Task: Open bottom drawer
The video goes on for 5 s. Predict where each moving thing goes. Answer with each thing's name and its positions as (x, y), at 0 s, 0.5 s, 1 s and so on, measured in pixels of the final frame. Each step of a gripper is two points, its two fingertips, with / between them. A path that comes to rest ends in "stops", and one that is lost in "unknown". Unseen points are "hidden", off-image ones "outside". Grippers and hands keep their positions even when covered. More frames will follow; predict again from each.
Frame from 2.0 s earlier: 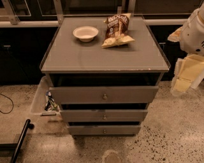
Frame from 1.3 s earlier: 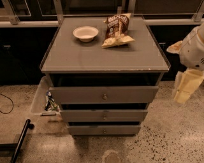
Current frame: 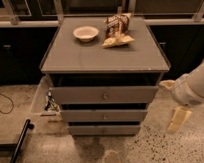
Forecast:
white robot gripper with yellow fingers: (159, 83)/(171, 132) (154, 94)/(165, 140) (148, 105)/(159, 149) (144, 113)/(154, 155) (143, 117)/(151, 157) (141, 120)/(147, 158) (139, 122)/(144, 158) (138, 122)/(143, 155) (136, 123)/(140, 154) (134, 123)/(138, 153) (132, 123)/(135, 152)

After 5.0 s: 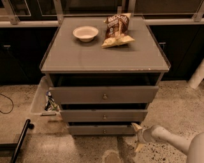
white robot gripper with yellow fingers: (132, 123)/(135, 152) (130, 123)/(133, 151) (128, 123)/(132, 150) (125, 123)/(128, 149) (125, 123)/(127, 147) (125, 123)/(126, 144) (124, 123)/(123, 138) (123, 125)/(122, 134) (122, 126)/(123, 137) (123, 126)/(124, 142) (125, 127)/(126, 142)

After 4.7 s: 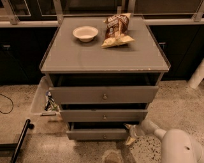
grey wooden drawer with brass knob: (104, 131) (104, 132) (104, 134) (104, 135) (104, 135) (104, 136) (104, 137) stops
white robot gripper with yellow fingers: (124, 124)/(126, 145) (125, 129)/(126, 141) (126, 133)/(126, 142) (127, 136)/(127, 145) (127, 136)/(127, 145) (128, 137)/(128, 147) (128, 139)/(128, 149) (129, 141)/(129, 150) (128, 141)/(129, 151) (129, 141)/(129, 153) (129, 142)/(132, 158)

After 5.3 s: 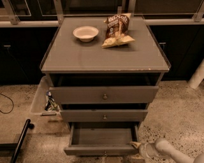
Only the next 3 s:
white robot gripper with yellow fingers: (130, 143)/(132, 157) (131, 146)/(131, 155) (131, 147)/(131, 157) (132, 148)/(132, 158) (132, 148)/(132, 158) (132, 146)/(137, 162) (131, 139)/(140, 162)

